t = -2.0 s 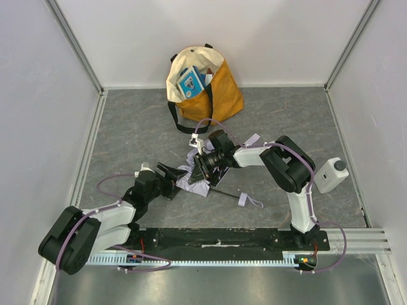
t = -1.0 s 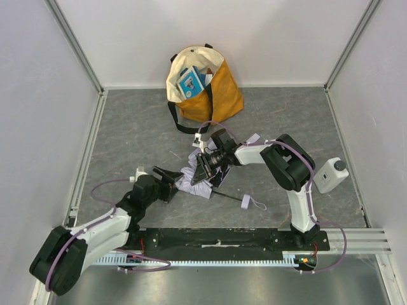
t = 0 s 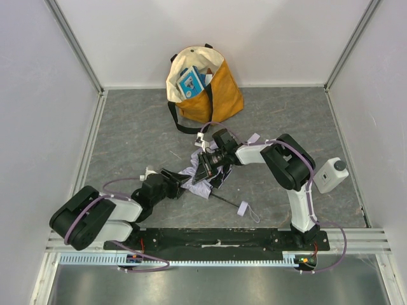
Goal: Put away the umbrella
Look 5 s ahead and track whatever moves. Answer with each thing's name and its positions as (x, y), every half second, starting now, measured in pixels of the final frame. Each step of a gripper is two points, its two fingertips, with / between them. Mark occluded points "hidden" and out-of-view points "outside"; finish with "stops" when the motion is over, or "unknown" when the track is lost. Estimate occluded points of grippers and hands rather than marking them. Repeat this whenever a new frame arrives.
lavender folding umbrella: (211, 173) (211, 174) (213, 174) (215, 175) (215, 175) (214, 174) (211, 172) (209, 170) (208, 167) (206, 165) (209, 168)
robot's left gripper: (188, 185)/(190, 176) (189, 182)/(191, 178) (191, 185)/(193, 181) (191, 188)/(193, 184) (190, 189)/(193, 185) (189, 190)/(192, 185) (183, 188)/(186, 183) (175, 186)/(184, 172) (172, 188)/(180, 175) (181, 183)/(188, 170) (185, 175)/(190, 165)
robot's right gripper: (194, 183)/(194, 183) (195, 182)/(196, 182) (196, 182)/(206, 174) (195, 198)/(204, 179) (193, 198)/(200, 184) (197, 189)/(197, 188) (190, 189)/(191, 187) (187, 184)/(188, 183) (188, 179)/(189, 179) (191, 177)/(191, 177) (191, 177)/(192, 177)

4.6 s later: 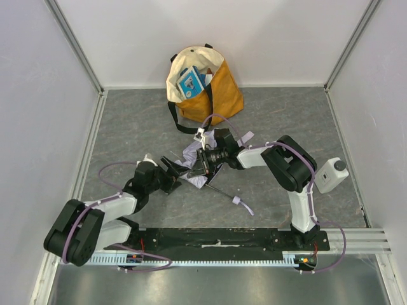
lavender folding umbrella: (206, 165) (209, 169) (212, 172) (214, 175) (214, 175) (214, 176) (215, 177) (212, 173) (205, 172) stops
robot's left gripper: (181, 182)/(188, 169) (185, 174)/(190, 166) (189, 174)/(191, 171) (190, 178)/(193, 175) (190, 181)/(193, 177) (189, 182)/(193, 178) (187, 187)/(193, 180) (176, 181)/(185, 169) (176, 187)/(183, 175) (179, 191)/(185, 176) (182, 184)/(187, 171)
robot's right gripper: (191, 177)/(191, 177) (191, 177)/(192, 177) (194, 178)/(195, 177) (192, 187)/(201, 180) (189, 192)/(201, 179) (193, 188)/(200, 181) (197, 188)/(199, 186) (195, 184)/(198, 182) (192, 187)/(193, 186) stops

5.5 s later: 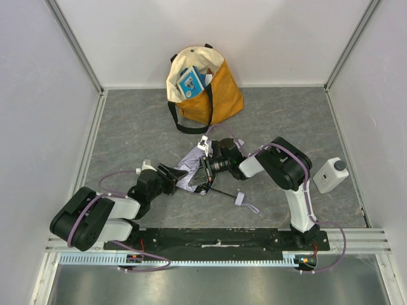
robot's left gripper: (183, 181)/(187, 172) (184, 179)/(188, 170) (184, 182)/(188, 175) (184, 184)/(188, 177) (184, 186)/(189, 179) (183, 187)/(188, 181) (182, 187)/(186, 181) (172, 190)/(182, 174) (167, 183)/(174, 169) (171, 183)/(179, 171) (175, 182)/(182, 170)
robot's right gripper: (190, 186)/(191, 185) (192, 184)/(193, 183) (192, 187)/(204, 179) (189, 191)/(201, 173) (189, 197)/(196, 182) (196, 187)/(197, 184) (195, 187)/(195, 187) (192, 183)/(192, 183) stops

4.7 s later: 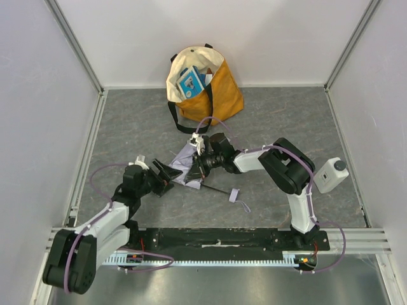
lavender folding umbrella: (197, 166) (197, 167) (198, 167) (199, 169) (200, 171) (200, 174) (200, 174) (199, 176) (199, 177) (196, 174) (193, 169)
robot's left gripper: (173, 184)/(181, 172) (176, 182)/(183, 169) (179, 177)/(183, 168) (180, 177)/(181, 172) (180, 177)/(183, 171) (179, 179)/(183, 173) (179, 180)/(183, 174) (180, 183)/(184, 177) (178, 186)/(183, 179) (169, 181)/(177, 167) (171, 188)/(179, 174)
robot's right gripper: (188, 181)/(188, 181) (189, 182)/(189, 182) (189, 181)/(189, 181) (189, 183)/(190, 183) (191, 184)/(202, 179) (188, 186)/(200, 171) (182, 188)/(192, 173) (189, 185)/(191, 181) (187, 191)/(191, 186) (185, 184)/(189, 179) (185, 180)/(187, 178)

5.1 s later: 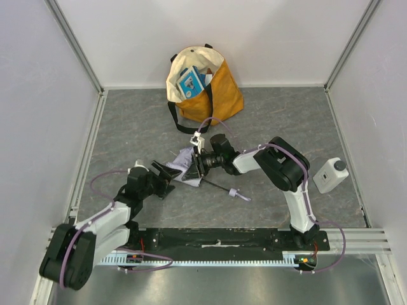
lavender folding umbrella: (193, 169) (193, 170) (193, 171) (195, 174) (195, 177) (194, 180) (192, 182) (190, 184) (190, 187) (191, 191) (191, 191)
robot's left gripper: (174, 186)/(180, 172) (175, 181)/(179, 170) (179, 173)/(179, 171) (179, 175)/(180, 173) (179, 180)/(180, 178) (178, 181)/(179, 179) (176, 182)/(177, 180) (174, 186)/(182, 175) (177, 183)/(185, 172) (179, 178)/(186, 168) (181, 179)/(184, 173)
robot's right gripper: (185, 180)/(187, 178) (185, 182)/(187, 181) (185, 180)/(187, 180) (187, 180)/(190, 179) (188, 179)/(200, 172) (188, 180)/(201, 172) (188, 181)/(189, 181) (188, 183)/(188, 183) (185, 183)/(185, 183) (179, 184)/(179, 184) (179, 191)/(179, 191)

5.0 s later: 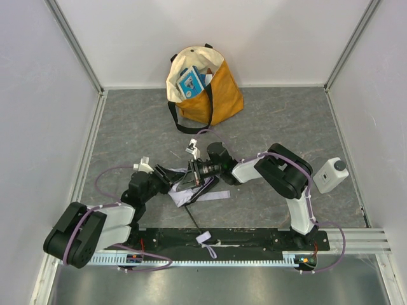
robot's left gripper: (181, 178)/(184, 173) (179, 180)/(183, 175) (181, 177)/(185, 170) (184, 173)/(187, 168) (185, 174)/(188, 169) (185, 175)/(188, 171) (186, 174)/(188, 170) (185, 174)/(188, 170) (185, 174)/(188, 170) (183, 176)/(186, 171) (182, 186)/(186, 181)
robot's right gripper: (178, 191)/(178, 191) (182, 193)/(193, 188) (187, 180)/(202, 167) (222, 193)/(235, 190) (216, 186)/(222, 186) (220, 172)/(222, 173) (220, 164)/(223, 164) (216, 167)/(229, 165) (211, 171)/(224, 166) (217, 168)/(225, 167) (229, 164)/(238, 162)

